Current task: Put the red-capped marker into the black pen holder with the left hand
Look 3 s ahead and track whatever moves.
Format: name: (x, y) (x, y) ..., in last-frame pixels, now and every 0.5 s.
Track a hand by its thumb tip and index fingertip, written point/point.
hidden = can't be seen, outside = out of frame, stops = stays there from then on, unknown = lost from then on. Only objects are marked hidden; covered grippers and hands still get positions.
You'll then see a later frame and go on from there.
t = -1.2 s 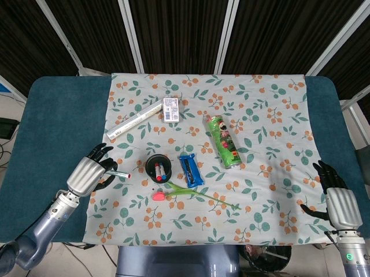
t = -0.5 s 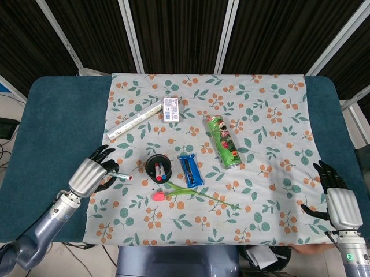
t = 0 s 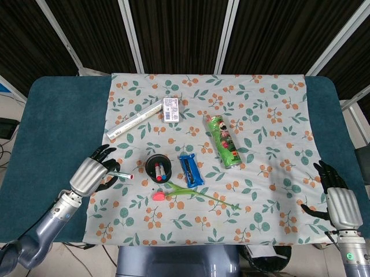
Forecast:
red-capped marker: (119, 174) (143, 169) (163, 163) (166, 164) (165, 168) stops
left robot hand: (117, 177)/(118, 171) (140, 175)/(142, 164) (160, 170)/(162, 159) (165, 167)/(168, 158) (164, 168)/(169, 157) (152, 168)/(159, 146) (124, 166)/(126, 130)

